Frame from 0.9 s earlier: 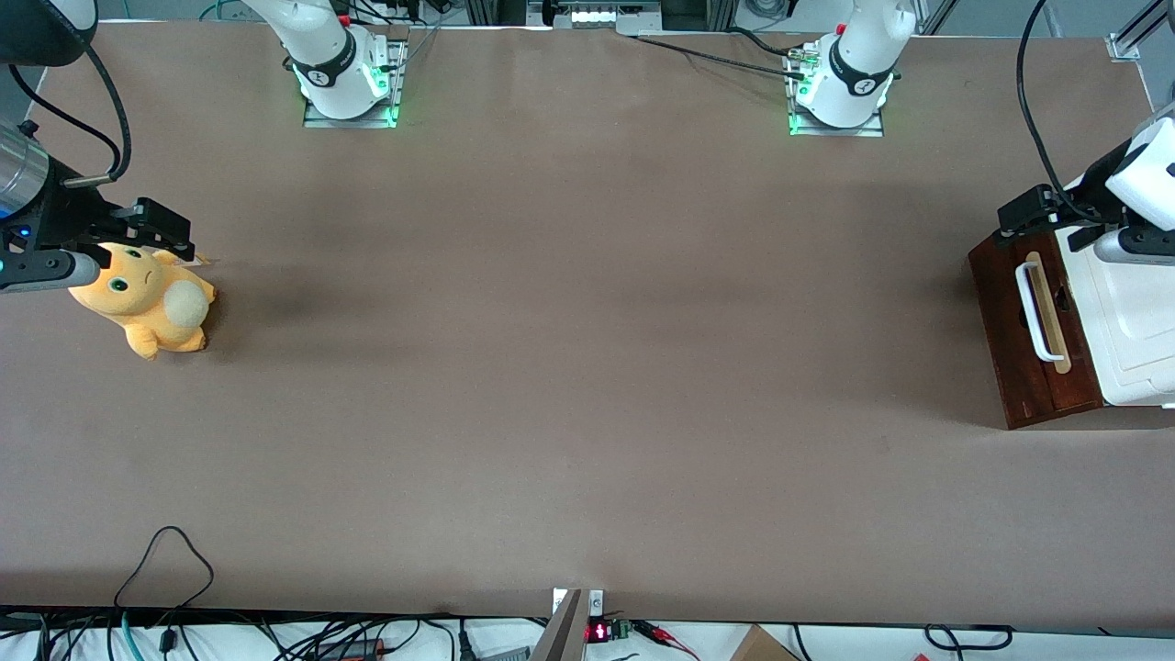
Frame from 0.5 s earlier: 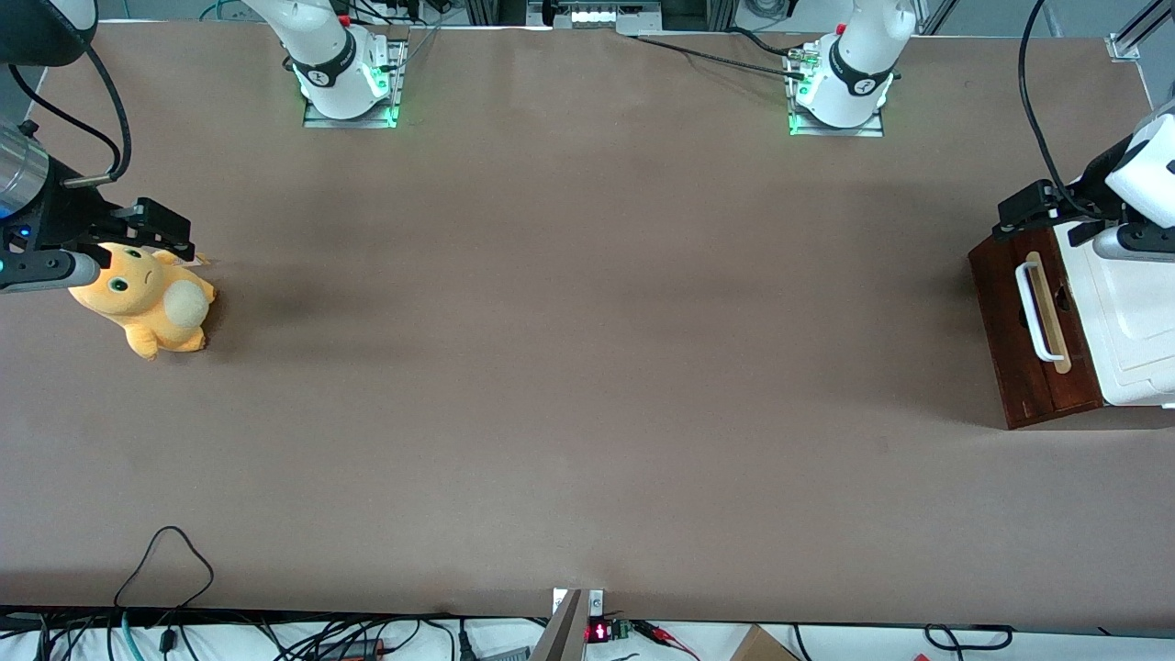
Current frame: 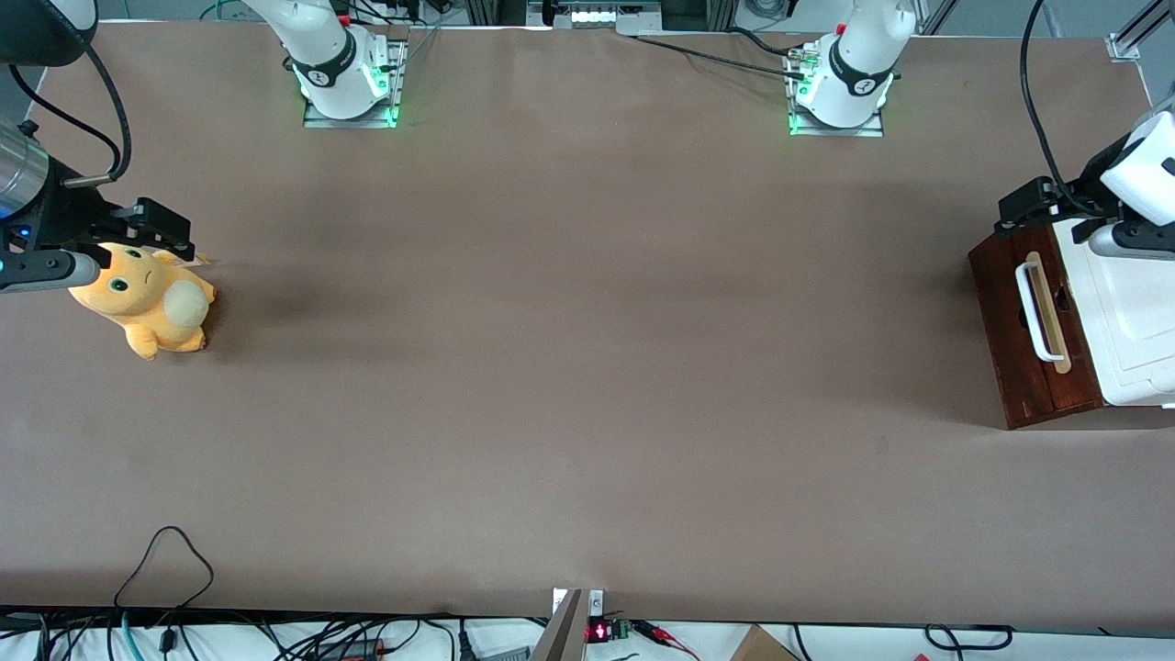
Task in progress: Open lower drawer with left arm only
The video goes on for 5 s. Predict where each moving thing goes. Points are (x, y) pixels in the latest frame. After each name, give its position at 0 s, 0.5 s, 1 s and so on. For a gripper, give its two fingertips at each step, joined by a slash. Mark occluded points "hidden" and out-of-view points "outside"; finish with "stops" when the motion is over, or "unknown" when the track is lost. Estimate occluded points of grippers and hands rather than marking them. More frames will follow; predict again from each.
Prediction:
gripper: (999, 233)/(1072, 237) (997, 233)/(1070, 237) (1003, 234)/(1076, 238) (996, 253)/(1077, 242) (978, 280)/(1046, 259) (974, 288)/(1025, 269) (984, 296)/(1020, 279) (1008, 303)/(1041, 287) (1023, 301)/(1046, 291) (1033, 303)/(1054, 294) (1039, 307)/(1055, 300)

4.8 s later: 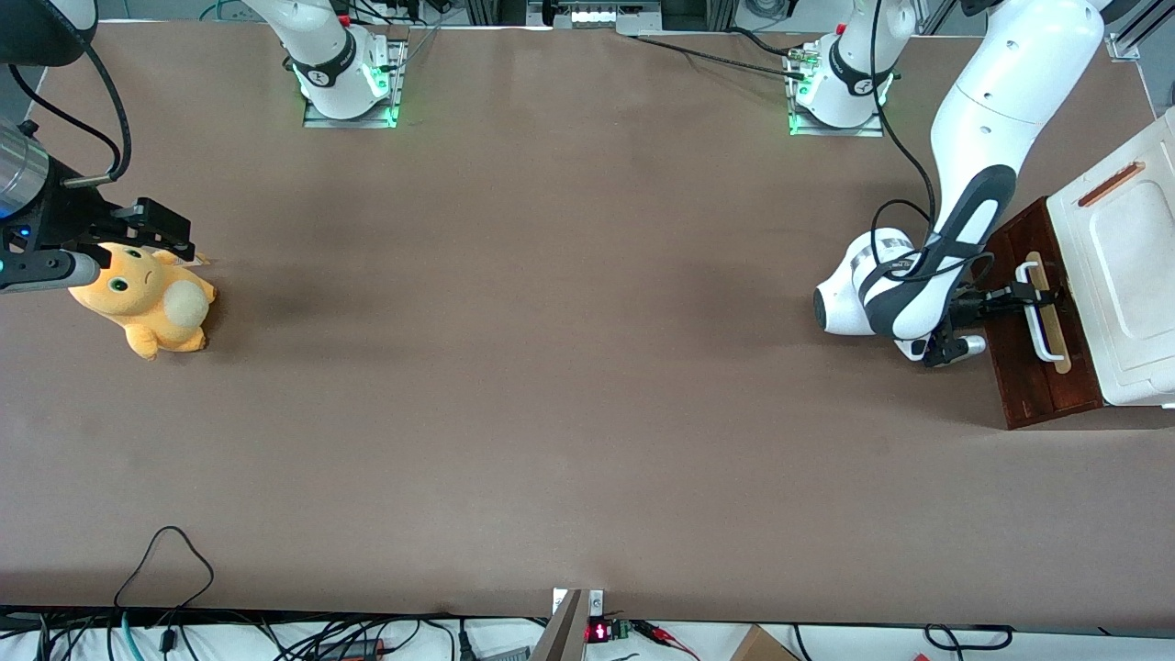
wooden drawer with white handle: (1087, 314) (1087, 314) (1087, 314) (1086, 314) (1061, 315) (1036, 315) (1012, 316) stops
gripper: (1039, 305)/(1056, 297) (1044, 310)/(1058, 304) (1048, 310)/(1055, 307) (1049, 310)/(1053, 308) (1007, 313)/(1011, 311) (963, 314)/(967, 312) (954, 326)/(976, 315) (934, 333)/(968, 317) (906, 334)/(958, 317) (896, 311)/(964, 297) (952, 273)/(1023, 270)

